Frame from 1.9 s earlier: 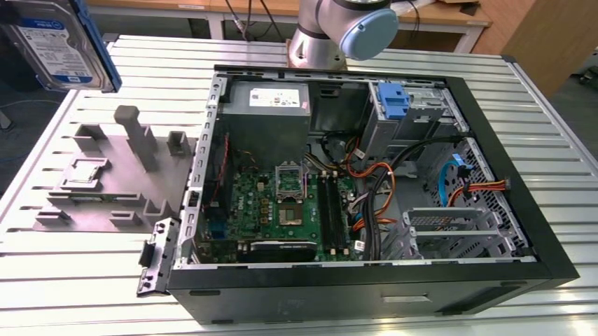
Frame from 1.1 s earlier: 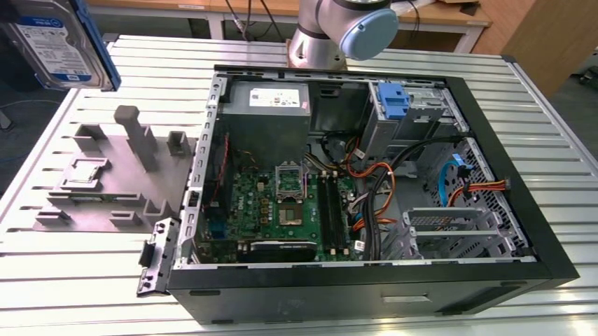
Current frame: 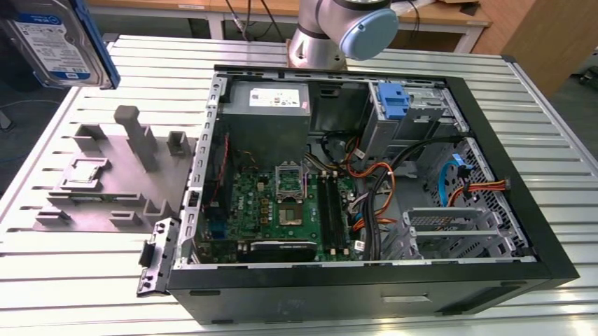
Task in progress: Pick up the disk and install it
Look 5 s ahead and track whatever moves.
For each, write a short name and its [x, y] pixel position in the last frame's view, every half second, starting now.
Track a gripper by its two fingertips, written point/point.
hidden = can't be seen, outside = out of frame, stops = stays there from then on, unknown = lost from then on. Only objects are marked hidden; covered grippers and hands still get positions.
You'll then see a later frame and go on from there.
hard disk in blue caddy: [55, 34] [55, 32] [54, 31] [53, 29] [53, 28] [52, 28] [52, 30] [49, 26] [45, 23] [42, 24] [39, 25]

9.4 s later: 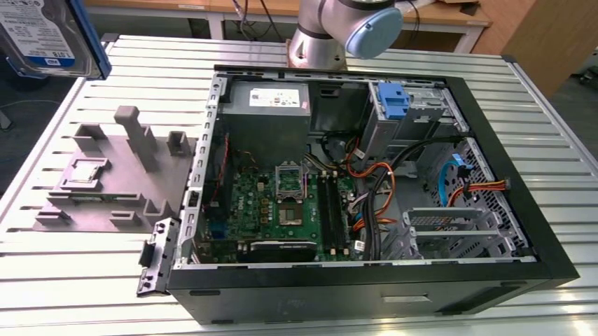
hard disk in blue caddy: [45, 24] [47, 24] [49, 24] [50, 24] [54, 24] [56, 24] [58, 24] [59, 24] [61, 24] stops

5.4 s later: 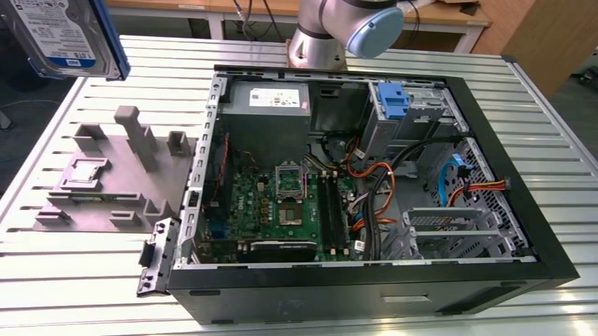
hard disk in blue caddy: [66, 25] [68, 25] [70, 25] [72, 25] [74, 25] [76, 25] [77, 25] [78, 25] [79, 25] [81, 25] [84, 25]

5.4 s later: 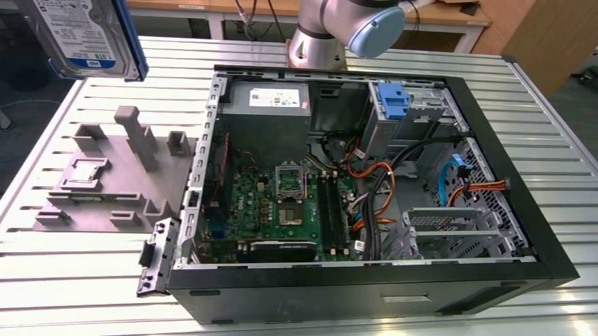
hard disk in blue caddy: [86, 25] [86, 29] [91, 33] [102, 34] [111, 35] [121, 36] [127, 38] [128, 40] [133, 42] [144, 44] [151, 44]
robot gripper: outside outside outside outside [55, 4]/[64, 0] [66, 6]/[74, 1] [72, 8]/[80, 2] [75, 11]/[82, 3] [81, 13]/[88, 5] [94, 15]/[100, 7] [102, 17]/[108, 9]

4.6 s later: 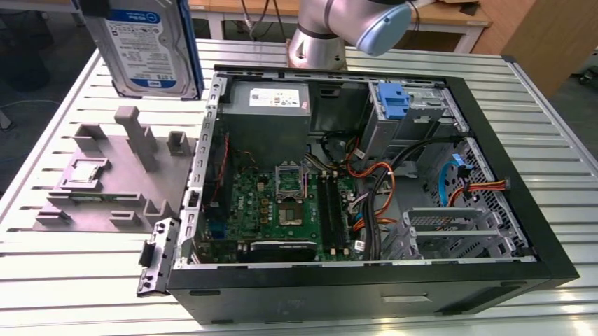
hard disk in blue caddy: [146, 44] [152, 45] [155, 47] [157, 49] [159, 50] [167, 51] [174, 51] [178, 53] [178, 54] [181, 56] [188, 56]
robot gripper: [96, 15]/[103, 7] [103, 17]/[110, 10] [107, 20]/[113, 12] [110, 23]/[116, 15] [113, 25]/[119, 16] [121, 26]/[127, 17] [131, 27]/[136, 18] [135, 28]/[140, 20] [136, 31]/[141, 22] [138, 33]/[144, 24] [147, 33]/[153, 24]

